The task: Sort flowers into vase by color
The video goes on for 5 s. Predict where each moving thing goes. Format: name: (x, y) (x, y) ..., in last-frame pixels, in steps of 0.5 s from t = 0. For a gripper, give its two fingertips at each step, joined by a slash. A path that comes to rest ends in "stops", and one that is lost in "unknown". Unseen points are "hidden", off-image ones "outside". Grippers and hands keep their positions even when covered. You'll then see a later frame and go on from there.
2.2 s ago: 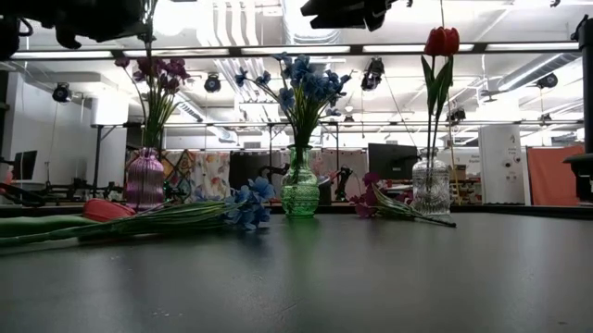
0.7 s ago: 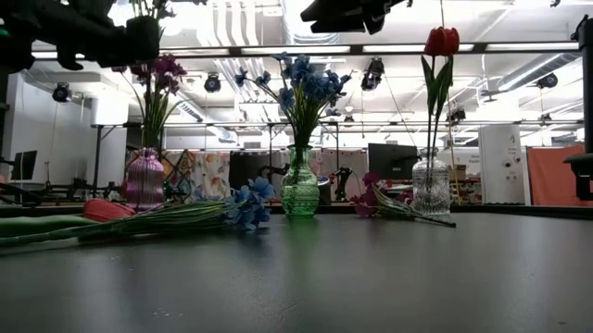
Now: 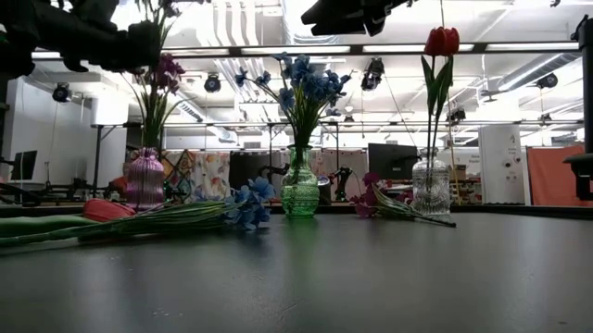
purple flower bunch: (153, 43) (156, 49) (156, 55) (159, 67) (158, 85) (157, 87) (157, 92) stops
left gripper: (158, 43)/(152, 43) (160, 51)/(155, 51) (162, 59)/(157, 59) (167, 69)/(160, 69) (170, 74)/(152, 74) (160, 68)/(137, 69) (158, 78)/(131, 60) (189, 38)/(156, 32) (231, 39)/(214, 39) (181, 108)/(171, 106) (30, 174)/(5, 171)
right gripper: (302, 19)/(311, 32) (302, 20)/(312, 34) (303, 23)/(312, 36) (302, 23)/(312, 36) (302, 23)/(312, 36) (315, 43)/(325, 57) (359, 92)/(378, 105) (398, 124)/(422, 139) (433, 120)/(451, 142) (461, 96)/(468, 137) (476, 87)/(487, 133)

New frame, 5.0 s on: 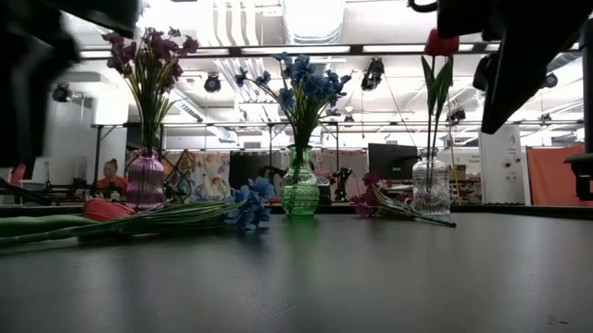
red tulip: (63, 220) (63, 220) (67, 216) (97, 112) hidden hidden (305, 32) (320, 49) (327, 60) (349, 55) (387, 45)
blue flower bunch: (167, 217) (167, 217) (167, 217) (181, 220) stops
left gripper: (30, 174)/(5, 171) outside outside (23, 51)/(14, 51) outside outside (241, 9)/(233, 13) (255, 7)/(248, 11) (260, 7)/(253, 11) (262, 15)/(255, 23) (265, 27)/(259, 41)
right gripper: (476, 87)/(487, 133) (478, 85)/(489, 131) (476, 84)/(486, 131) (476, 78)/(483, 128) (441, 57)/(440, 91) (405, 32)/(404, 52) (386, 13)/(389, 26) (380, 4)/(385, 14) (380, 7)/(385, 17) (384, 8)/(391, 15) (390, 6)/(402, 8)

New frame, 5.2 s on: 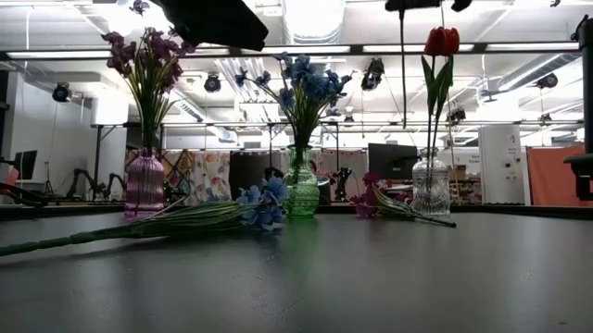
red tulip: (402, 42) (417, 79) (417, 83) (415, 97) (411, 100) (408, 100) (406, 101) (412, 104) (418, 105) stops
left gripper: (267, 32)/(261, 48) (262, 39)/(258, 54) (262, 39)/(258, 54) (261, 39)/(257, 54) (258, 47)/(252, 61) (256, 51)/(250, 65) (255, 54)/(249, 67) (251, 56)/(246, 69) (233, 68)/(228, 78) (219, 72)/(215, 82) (218, 76)/(213, 86)
right gripper: (393, 6)/(406, 6) (402, 30)/(413, 31) (401, 33)/(413, 35) (396, 39)/(413, 46) (396, 47)/(417, 50) (396, 46)/(419, 49) (395, 43)/(420, 48) (394, 38)/(419, 44) (392, 17)/(414, 27) outside (404, 99)/(442, 94)

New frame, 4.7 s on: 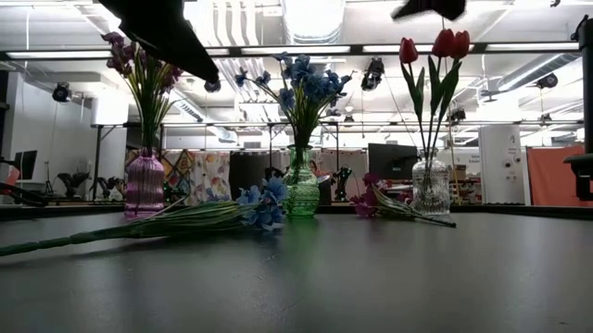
purple flower bunch: (394, 205) (394, 205) (394, 205) (393, 205) (390, 205) (374, 195) (333, 122) (292, 48) hidden (341, 9) (340, 15)
left gripper: (219, 72)/(215, 82) (217, 78)/(213, 88) (173, 89)/(167, 94) (147, 73)/(140, 78) (161, 64)/(155, 71) (165, 58)/(159, 65) (168, 36)/(161, 43) (172, 13)/(164, 21) (190, 5)/(182, 14) outside outside
right gripper: (393, 18)/(448, 19) (409, 139)/(439, 132) (412, 204)/(443, 191) (391, 219)/(425, 215) (394, 219)/(408, 218) (405, 209)/(412, 210) (441, 141)/(448, 145) (476, 73)/(485, 79) outside (320, 0)/(326, 0) (320, 0)/(326, 1)

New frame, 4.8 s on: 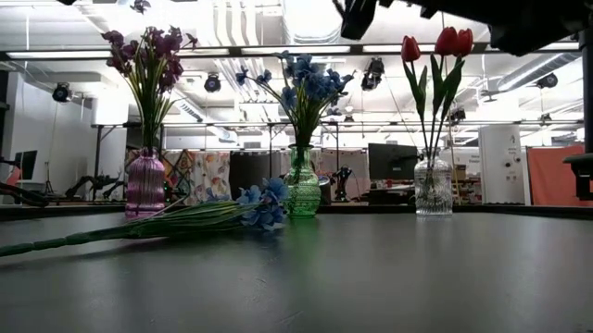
purple flower bunch: (341, 11) (339, 22) (231, 29) (170, 29) (160, 30) (162, 34) (164, 32) (166, 30) (164, 28) (162, 37) (160, 41)
left gripper: outside outside (182, 20)/(174, 24) (176, 25)/(169, 29) (169, 34)/(163, 38) (168, 40)/(162, 44) (168, 38)/(161, 41) (167, 36)/(160, 39) (168, 32)/(161, 36) (169, 40)/(162, 44) (169, 45)/(162, 48)
right gripper: (320, 0)/(326, 0) (321, 0)/(325, 2) (307, 11)/(309, 14) (301, 16)/(302, 20) (301, 17)/(302, 22) (300, 16)/(302, 25) (296, 9)/(302, 26) (293, 1)/(301, 27) stops

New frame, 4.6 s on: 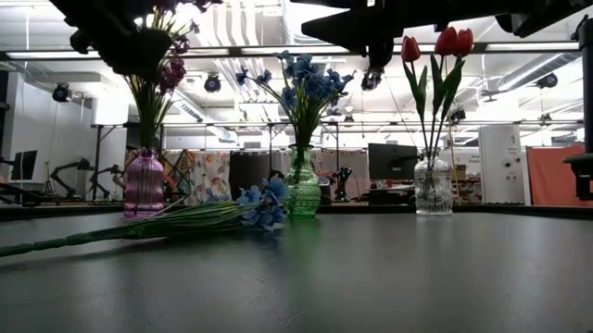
purple flower bunch: (161, 39) (159, 41) (157, 44) (155, 47) (154, 43) (154, 40) (155, 43) (157, 45) (162, 56) (165, 68) (168, 81)
left gripper: (169, 43)/(162, 46) (169, 45)/(162, 49) (169, 48)/(162, 51) (169, 51)/(162, 55) (169, 48)/(163, 51) (170, 44)/(163, 47) (171, 46)/(164, 50) (172, 48)/(166, 52) (178, 61)/(172, 65) (183, 73)/(176, 77) (187, 87)/(181, 91)
right gripper: (290, 0)/(301, 29) (290, 1)/(301, 30) (289, 2)/(301, 30) (289, 2)/(301, 31) (289, 2)/(301, 31) (289, 2)/(301, 31) (289, 3)/(301, 32) (289, 4)/(301, 32) (290, 7)/(301, 35) (290, 10)/(302, 40) (290, 11)/(302, 41)

